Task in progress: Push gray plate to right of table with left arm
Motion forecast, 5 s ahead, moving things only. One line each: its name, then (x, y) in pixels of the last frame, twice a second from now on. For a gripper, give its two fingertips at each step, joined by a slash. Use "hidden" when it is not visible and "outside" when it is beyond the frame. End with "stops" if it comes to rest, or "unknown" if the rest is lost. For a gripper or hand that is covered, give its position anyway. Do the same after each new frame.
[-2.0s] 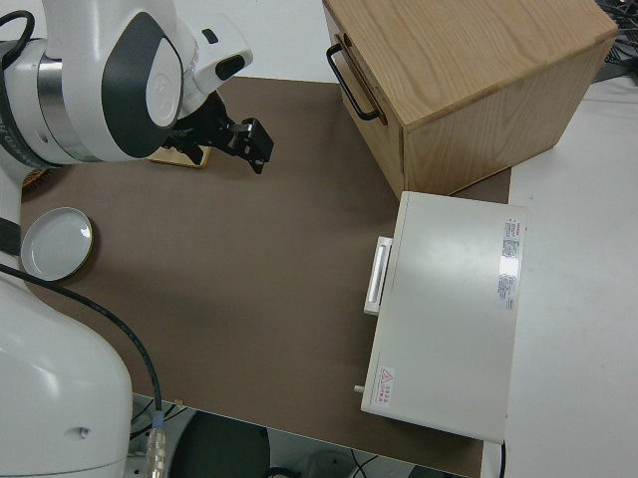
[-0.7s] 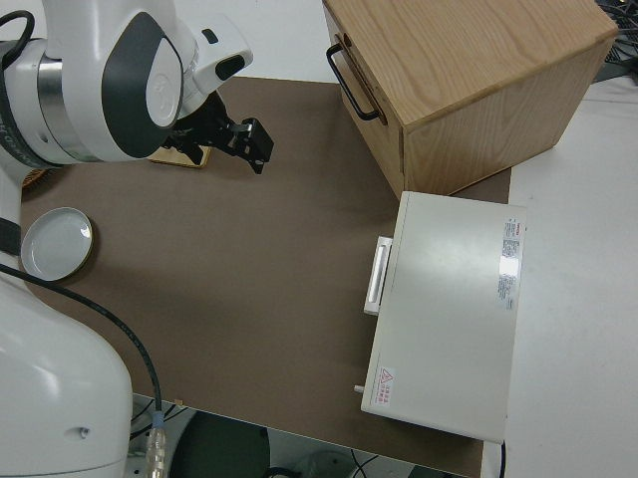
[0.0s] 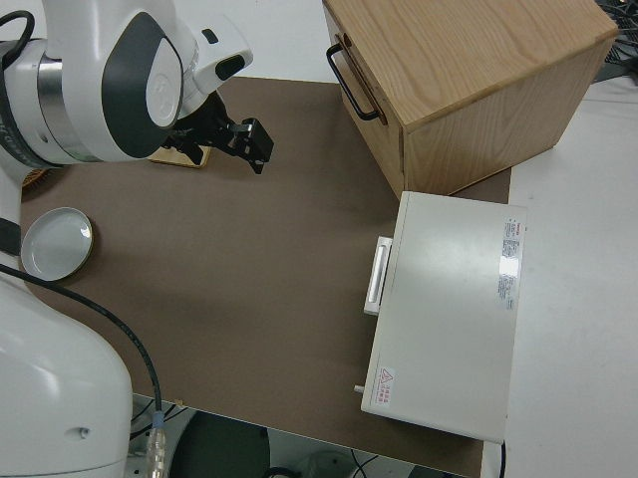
gray plate: (57, 244) (57, 244) (57, 244) (57, 244) (57, 244) (57, 244) (59, 247) (59, 249) (59, 250) (60, 250) (71, 251)
left gripper: outside outside outside (25, 242)/(10, 246) (28, 247)/(18, 250) (32, 251)/(26, 254) (30, 251)/(26, 254) (28, 249)/(25, 253) (28, 249)/(25, 253) (29, 249)/(26, 253) (40, 251)/(37, 254)

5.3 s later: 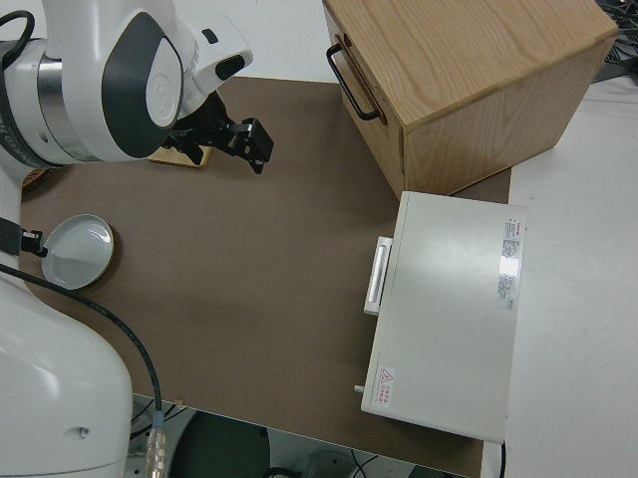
gray plate: (78, 252) (96, 258) (118, 263) (144, 266) (165, 269) (186, 272) (202, 276) (212, 279) stops
left gripper: (46, 252)/(43, 255) (65, 256)/(62, 259) (86, 259)/(83, 262) (111, 261)/(108, 264) (131, 264)/(127, 267) (151, 267)/(147, 270) (168, 270)/(164, 273) (178, 274)/(174, 277) (181, 274)/(175, 277) (160, 258)/(146, 262) (138, 243)/(116, 246)

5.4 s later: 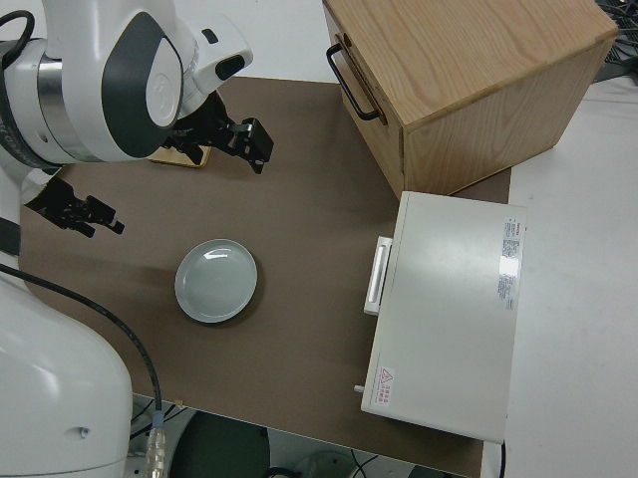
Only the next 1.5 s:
left gripper: (122, 230)/(92, 234) (69, 205)/(42, 209) (37, 189)/(12, 193) outside

